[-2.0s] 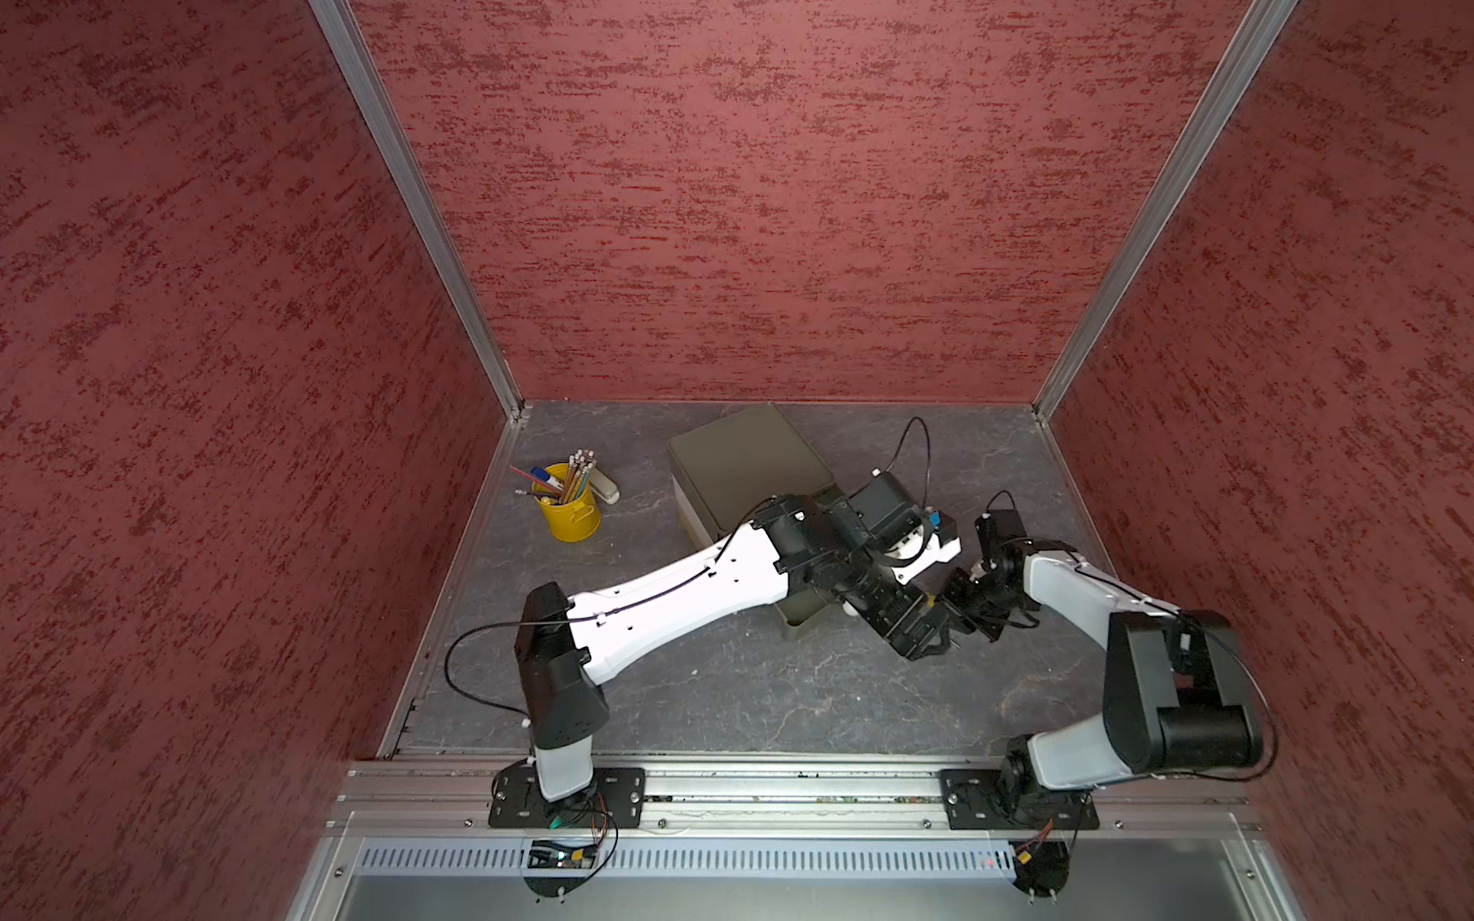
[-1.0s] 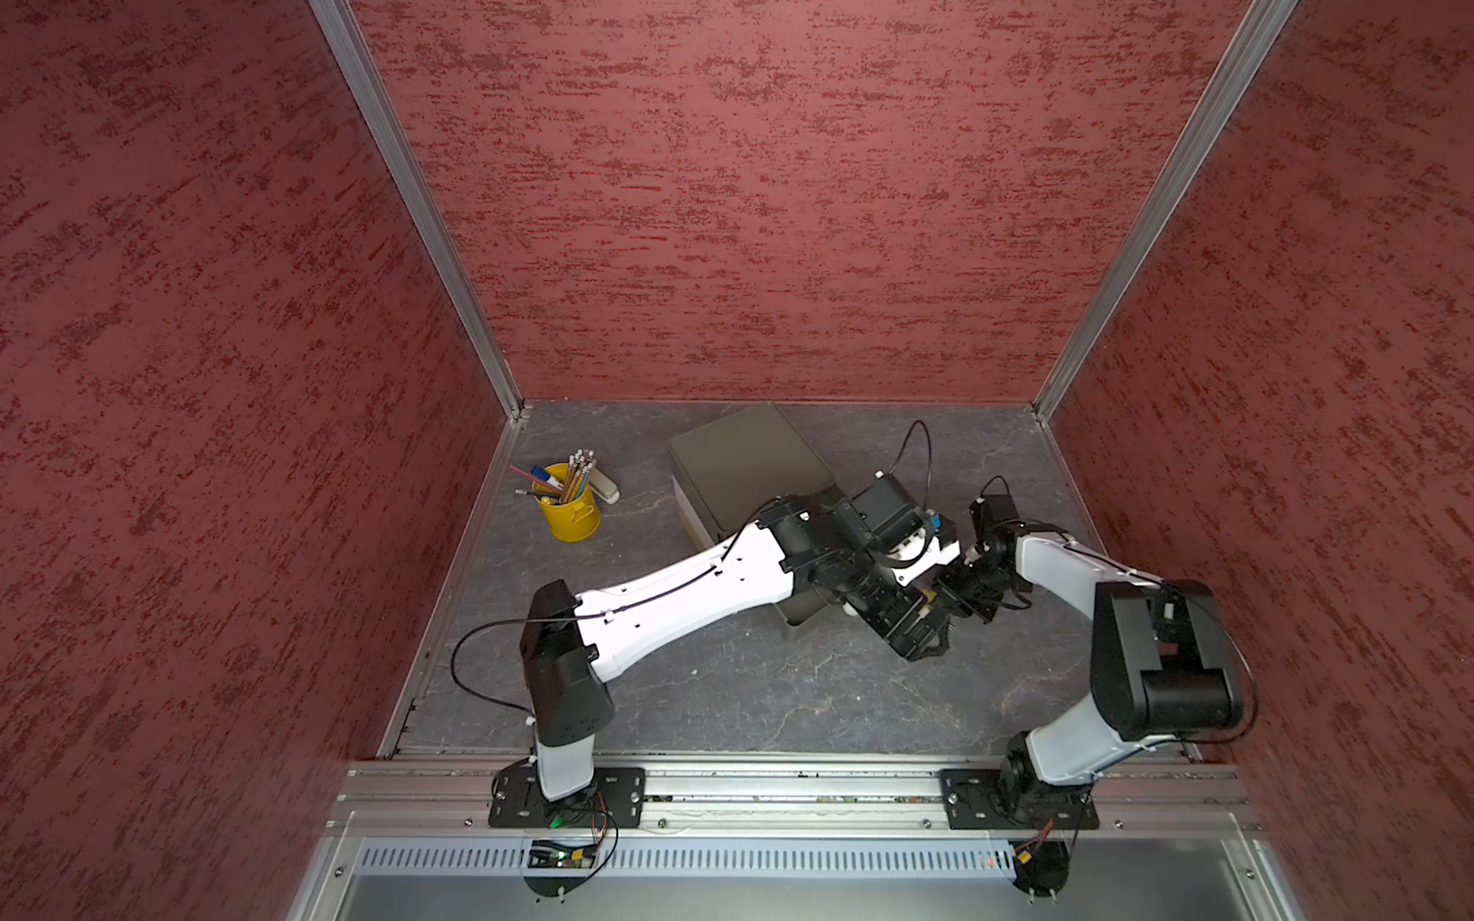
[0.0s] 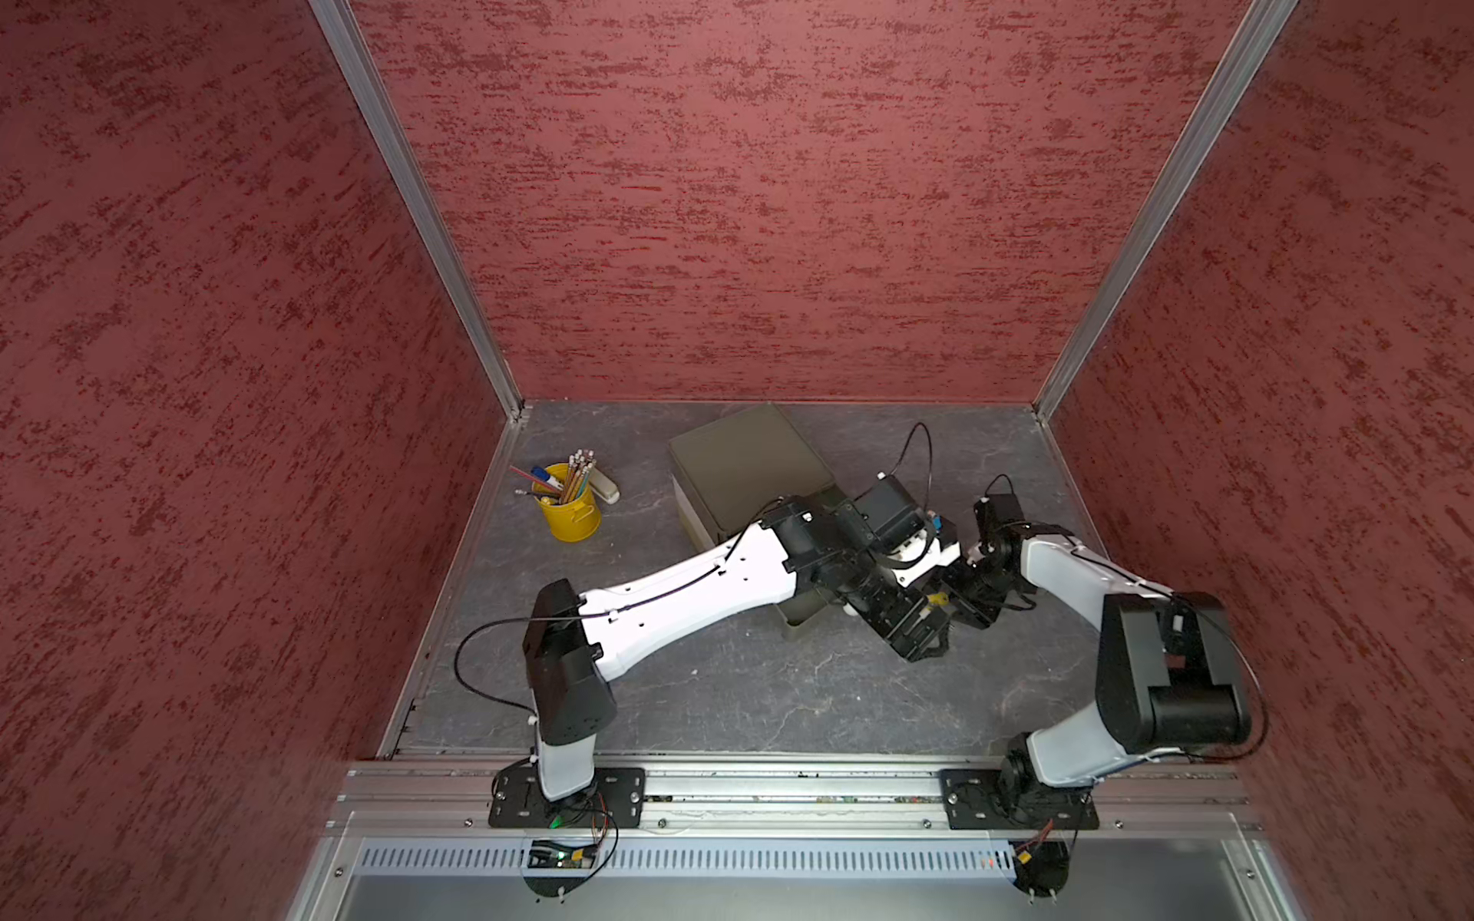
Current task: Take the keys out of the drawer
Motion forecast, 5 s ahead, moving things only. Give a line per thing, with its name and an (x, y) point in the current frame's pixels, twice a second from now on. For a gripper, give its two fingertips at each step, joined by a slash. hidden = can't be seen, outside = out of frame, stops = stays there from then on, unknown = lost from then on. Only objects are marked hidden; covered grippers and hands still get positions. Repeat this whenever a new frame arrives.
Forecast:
olive green drawer with white knob: (808, 555) (808, 555) (808, 555) (808, 555) (808, 555) (807, 554) (803, 552) (796, 544) (784, 527) (772, 510) (761, 496)
robot's left gripper: (895, 606)/(944, 652) (890, 574)/(941, 617) (811, 492)/(864, 509) (734, 464)/(784, 461) (722, 467)/(769, 458) (730, 468)/(775, 459) (731, 475)/(776, 465) stops
robot's right gripper: (923, 592)/(952, 616) (930, 553)/(961, 581) (929, 484)/(947, 513) (914, 486)/(925, 518) (872, 566)/(890, 593) (853, 616)/(871, 637) (844, 600)/(857, 617) (833, 589)/(843, 603) (822, 568)/(832, 582) (809, 547)/(819, 561) (797, 530)/(807, 544)

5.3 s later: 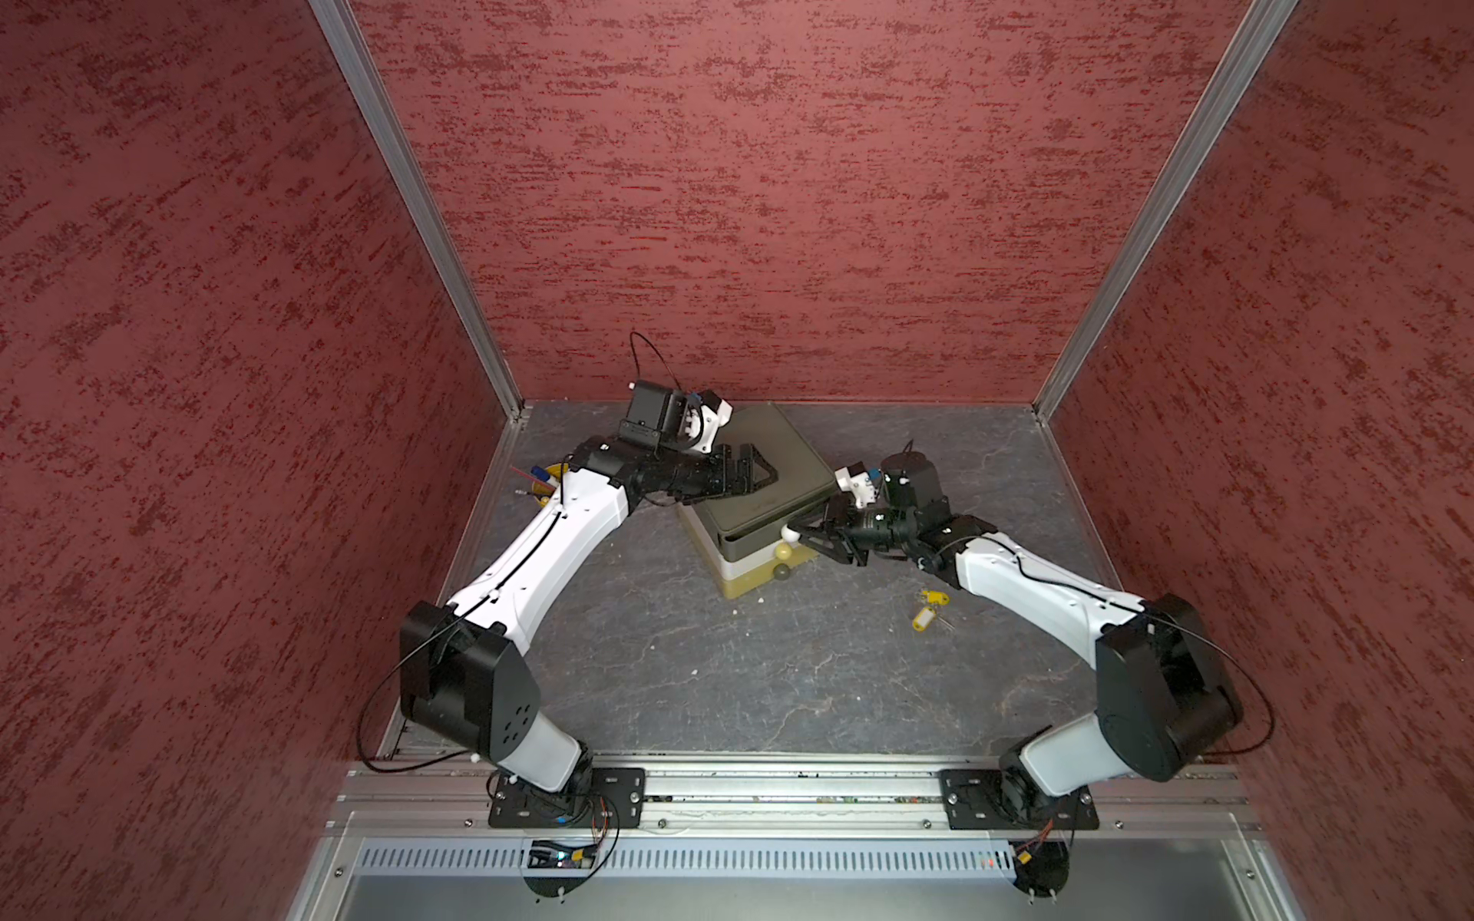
robot's right gripper: (791, 522)/(801, 536) (786, 516)/(795, 530) (790, 516)/(800, 532) (815, 534)/(825, 550) (792, 562)/(800, 580) (779, 559)/(786, 577) (777, 560)/(783, 578) (777, 546)/(782, 564) (778, 537)/(783, 554) (780, 540)/(784, 552) (793, 551)/(797, 562)

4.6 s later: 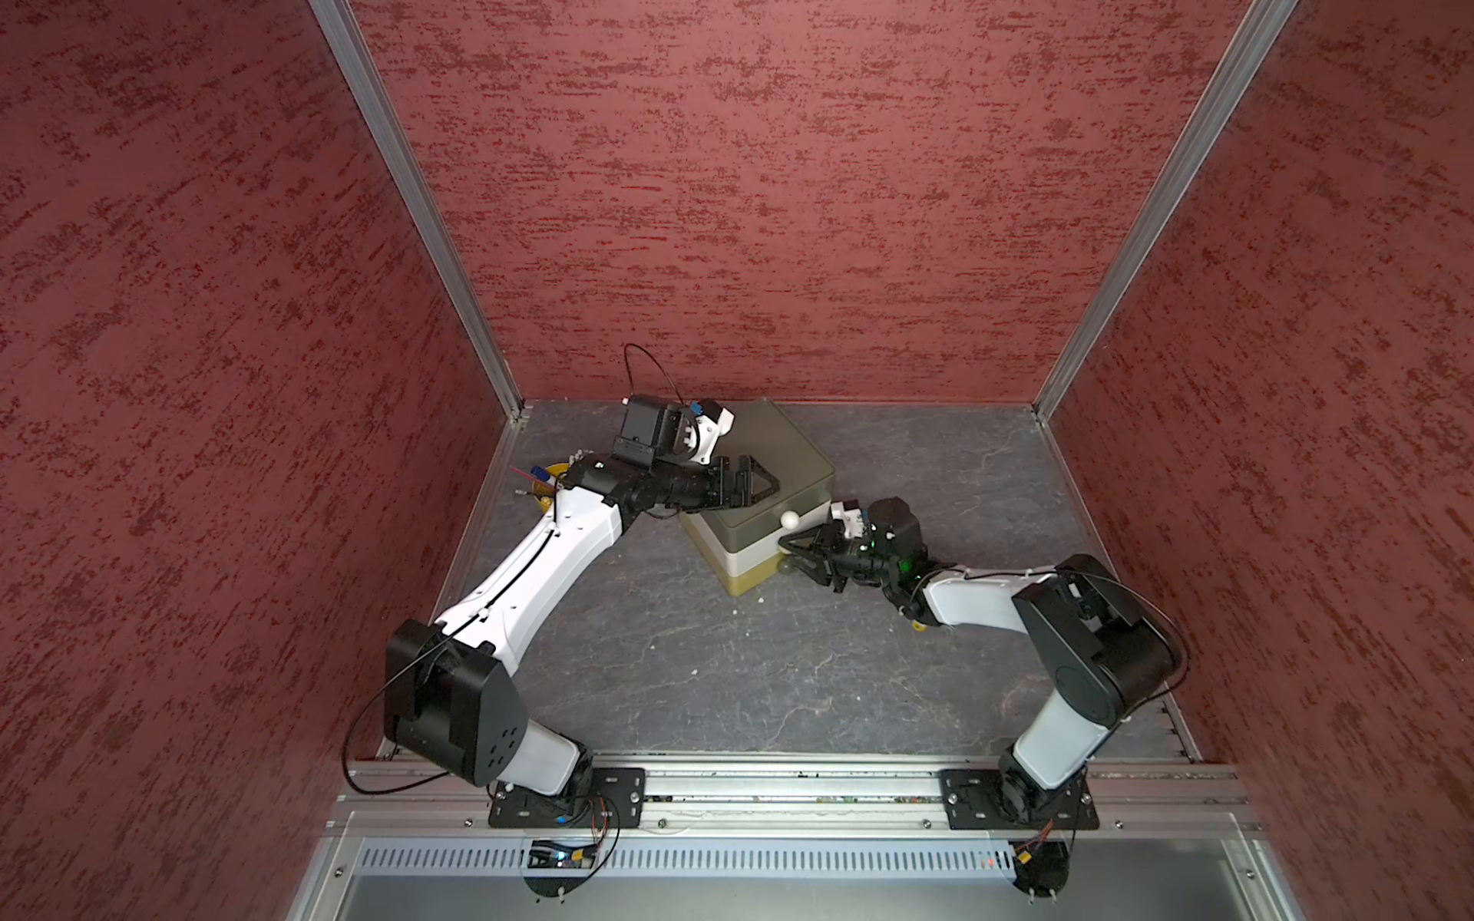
white drawer with yellow knob: (753, 511) (768, 525) (788, 548) (798, 559) (804, 566) stops
key with red and white tag: hidden (804, 530) (819, 546) (828, 557) (834, 564) stops
key with orange tag: hidden (753, 550) (772, 565) (782, 575) (788, 582) stops
robot's right gripper: (782, 540)/(785, 552) (798, 557)/(802, 568) (824, 583)/(828, 594) (836, 594)/(840, 605) (840, 601)/(846, 611) (846, 610)/(850, 620) (848, 613)/(853, 623) (853, 623)/(861, 639) (878, 598)/(894, 611) (842, 548)/(866, 559) (835, 568)/(861, 578)

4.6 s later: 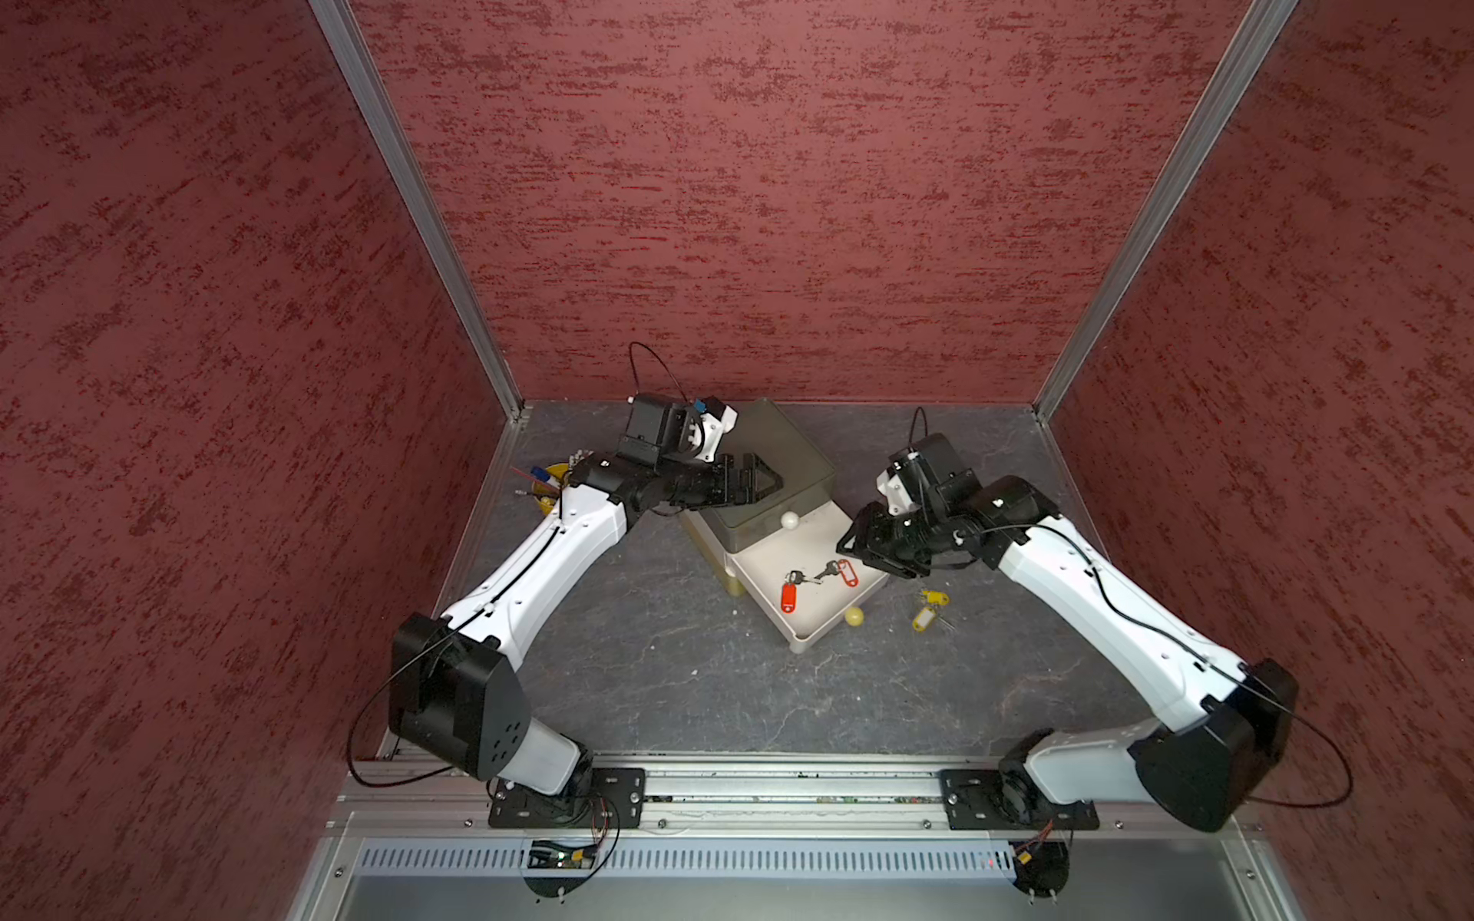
key with red and white tag: (841, 571) (841, 571) (841, 571) (841, 571) (841, 571) (841, 571) (841, 572) (841, 573) (841, 565) (841, 552) (846, 537)
robot's right gripper: (838, 549)/(863, 560) (833, 570)/(859, 581) (825, 570)/(850, 580) (824, 574)/(847, 583) (825, 573)/(846, 582) (833, 569)/(852, 576) (830, 564)/(847, 570) (837, 564)/(845, 567) (841, 564)/(842, 564) (841, 549)/(842, 550) (848, 528)/(849, 528)

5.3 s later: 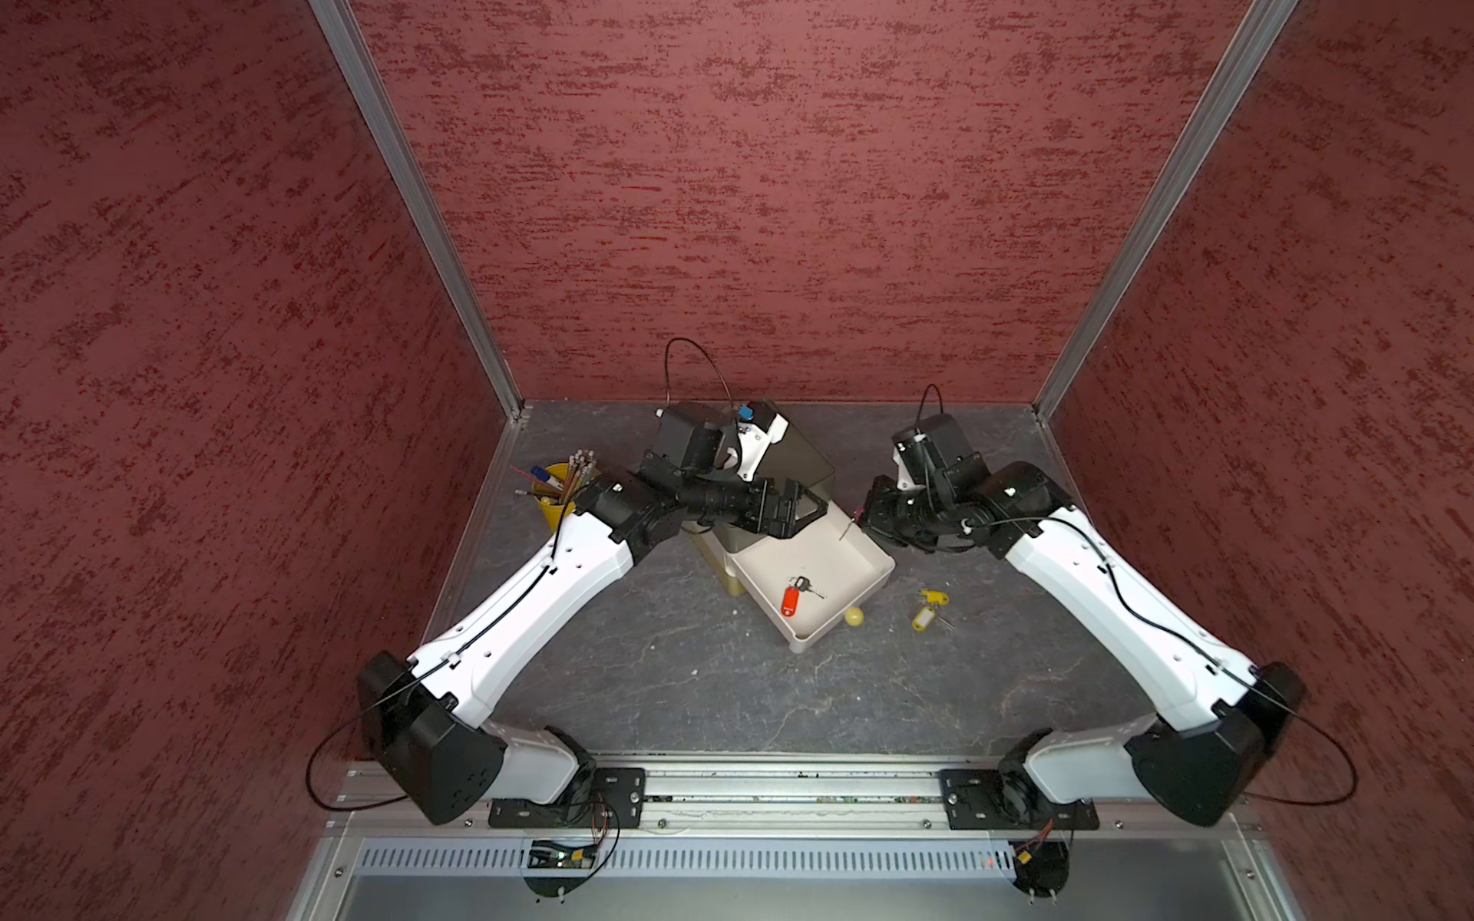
key with red and white tag: (854, 527) (914, 541) (930, 548) (910, 546) stops
robot's left gripper: (778, 495)/(825, 508) (812, 521)/(858, 543) (834, 552)/(882, 575) (839, 555)/(889, 579) (837, 556)/(888, 582) (833, 558)/(884, 585) (829, 561)/(880, 588) (829, 561)/(880, 588) (829, 560)/(880, 587) (804, 546)/(854, 570) (768, 554)/(820, 573)
robot's right gripper: (864, 520)/(865, 520) (921, 537)/(921, 537) (935, 545)/(936, 546) (915, 544)/(916, 544) (907, 542)/(908, 542) (904, 545)/(905, 545) (902, 539)/(902, 539) (902, 539)/(911, 544) (904, 529)/(915, 536) (921, 495)/(934, 505) (882, 513)/(898, 523)

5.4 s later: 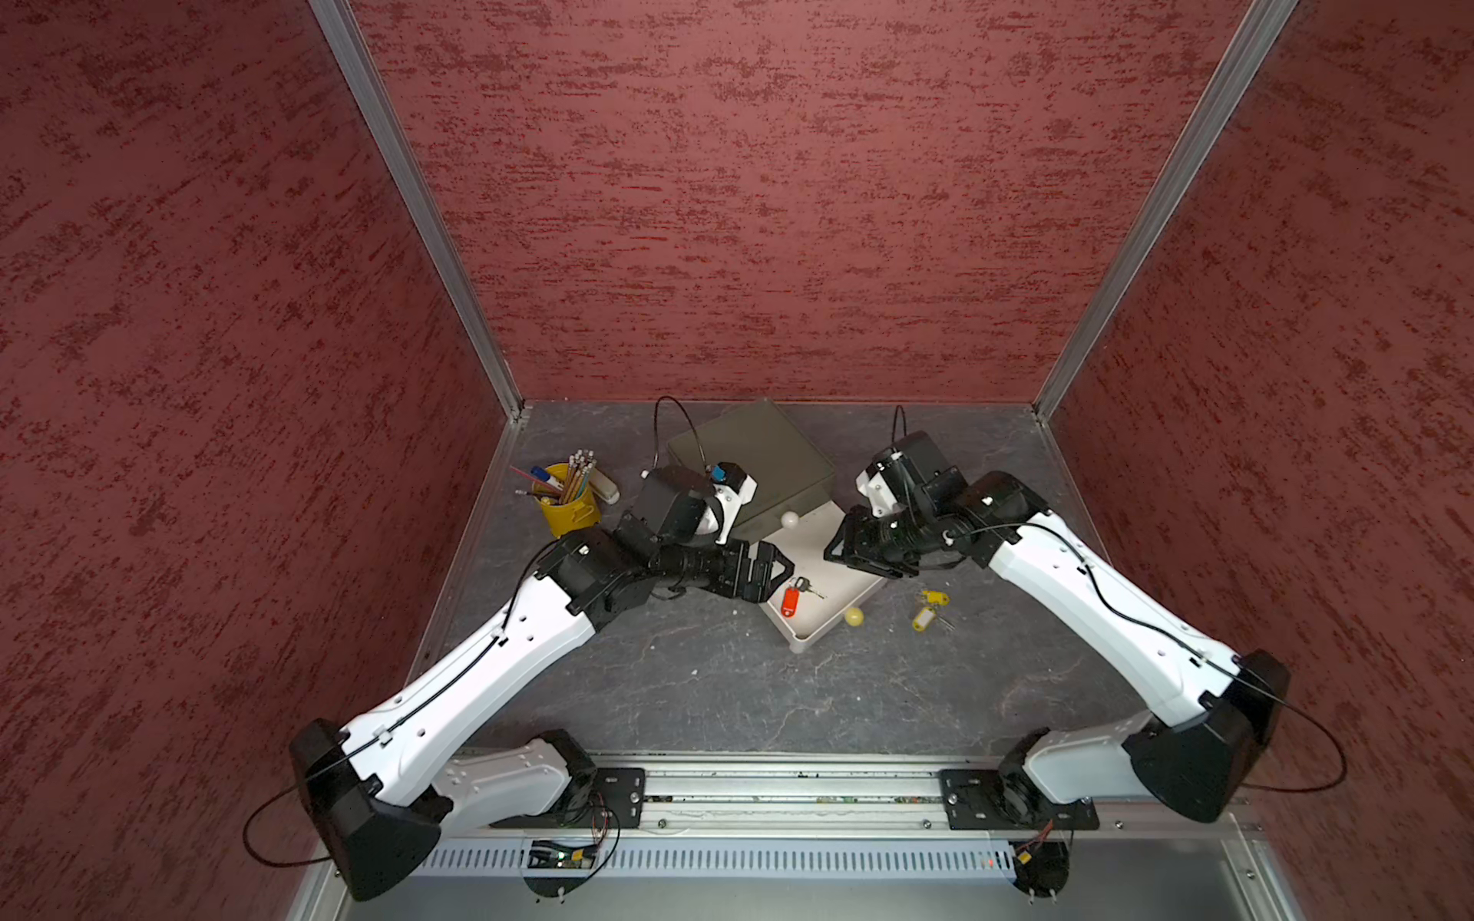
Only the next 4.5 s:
robot's left gripper: (738, 555)/(792, 570) (727, 559)/(781, 573) (725, 564)/(779, 578) (724, 568)/(778, 581) stops
robot's right gripper: (826, 555)/(847, 562) (796, 580)/(819, 585) (786, 584)/(807, 588) (790, 586)/(808, 589) (788, 581)/(803, 583) (786, 577)/(801, 579) (785, 583)/(802, 584) (801, 580)/(818, 581) stops

